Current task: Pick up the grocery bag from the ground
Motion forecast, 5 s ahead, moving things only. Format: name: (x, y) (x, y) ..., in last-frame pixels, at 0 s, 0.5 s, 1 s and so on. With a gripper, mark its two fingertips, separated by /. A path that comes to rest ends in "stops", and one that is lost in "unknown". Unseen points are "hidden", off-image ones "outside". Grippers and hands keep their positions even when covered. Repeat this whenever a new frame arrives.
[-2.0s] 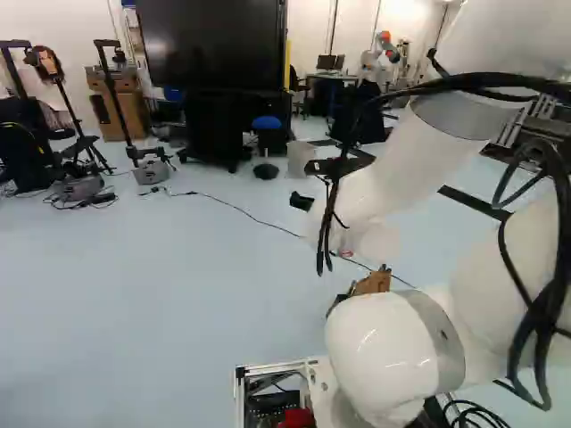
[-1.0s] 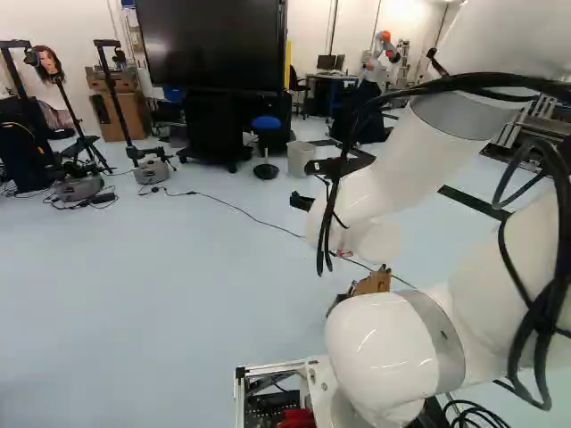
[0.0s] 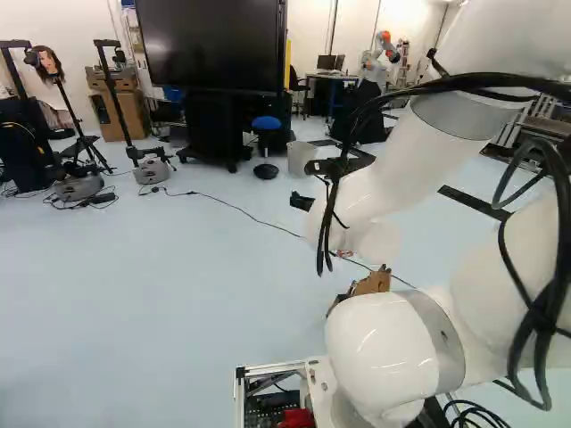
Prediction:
robot's right gripper: (294, 195)/(333, 193) (294, 195)/(333, 193) (294, 195)/(333, 193) (294, 195)/(333, 193) (308, 192)/(346, 194) (318, 194)/(355, 199) (323, 197)/(358, 204) (326, 204)/(360, 213) (329, 211)/(362, 222) (335, 219)/(367, 233) (342, 229)/(373, 246)

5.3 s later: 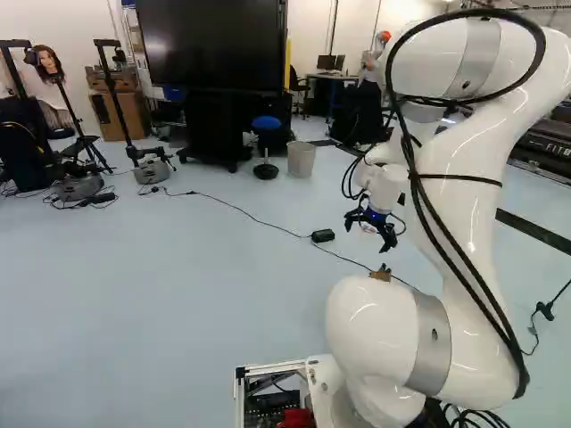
robot's right gripper: (347, 232)/(377, 251) (359, 240)/(388, 261) (369, 246)/(396, 269) (367, 250)/(394, 271) (364, 254)/(390, 275) (362, 259)/(388, 280) (361, 265)/(385, 286) (359, 270)/(383, 291) (357, 275)/(381, 296) (356, 280)/(379, 301) (354, 284)/(377, 305)

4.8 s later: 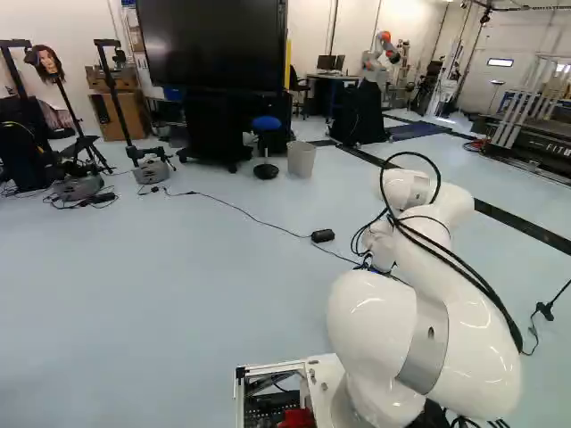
brown paper grocery bag: hidden hidden hidden hidden (362, 306) (364, 306) (365, 305) (368, 304) (375, 301) (380, 299) (386, 295)
robot's right gripper: (355, 283)/(377, 304) (357, 291)/(371, 305) (364, 297)/(364, 297) (364, 296)/(365, 296) (365, 295)/(365, 295) (365, 294)/(366, 295) (366, 294)/(367, 295) (369, 296)/(370, 297) (374, 296)/(375, 297) (378, 293)/(379, 294) (381, 287)/(382, 288)

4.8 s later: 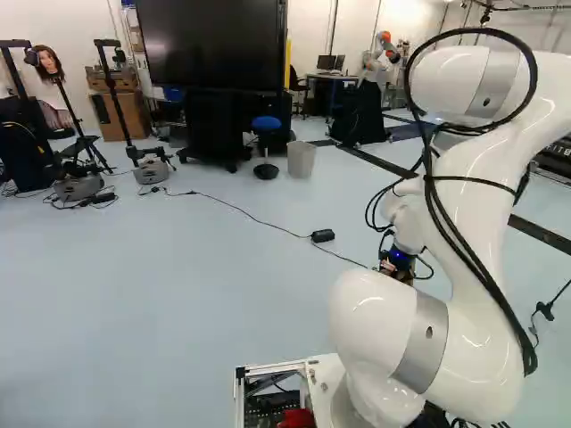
brown paper grocery bag: (384, 297) (389, 293) (394, 289) (398, 285) (399, 282) (393, 278) (379, 269) (360, 251) (339, 231) (325, 215) (316, 207)
robot's right gripper: (380, 290)/(381, 291) (383, 284)/(384, 285) (387, 279)/(388, 280) (391, 274)/(392, 275) (392, 270)/(393, 271) (389, 264)/(390, 265) (381, 251)/(382, 252) (365, 231)/(366, 231) (342, 211)/(343, 211) (324, 200)/(325, 200) (314, 194)/(315, 194)

